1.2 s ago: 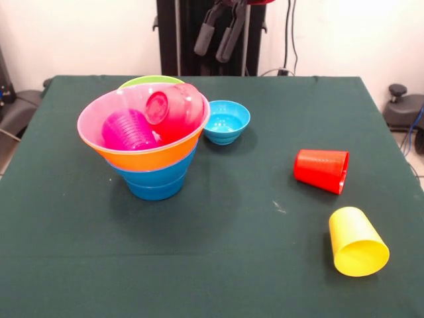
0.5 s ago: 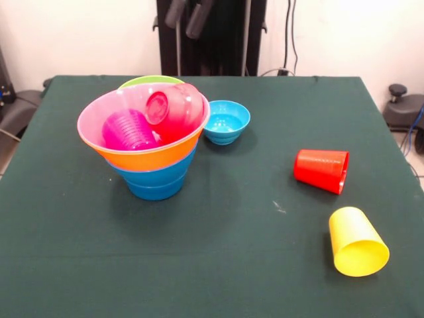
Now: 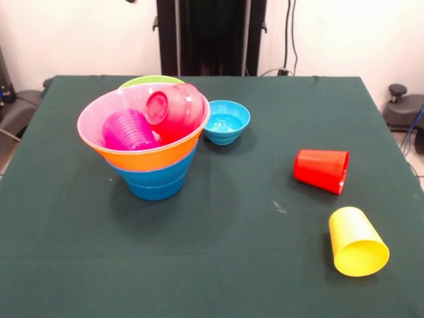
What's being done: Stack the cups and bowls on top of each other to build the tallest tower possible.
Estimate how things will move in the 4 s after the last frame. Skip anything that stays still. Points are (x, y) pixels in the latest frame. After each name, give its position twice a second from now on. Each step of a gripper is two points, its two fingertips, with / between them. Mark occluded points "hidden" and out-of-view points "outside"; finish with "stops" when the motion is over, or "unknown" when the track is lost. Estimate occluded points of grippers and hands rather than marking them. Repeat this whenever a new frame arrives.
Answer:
gripper: outside (167, 2)/outside outside (199, 38)/(200, 29) (129, 61)/(126, 55) (100, 34)/(95, 30) outside outside outside

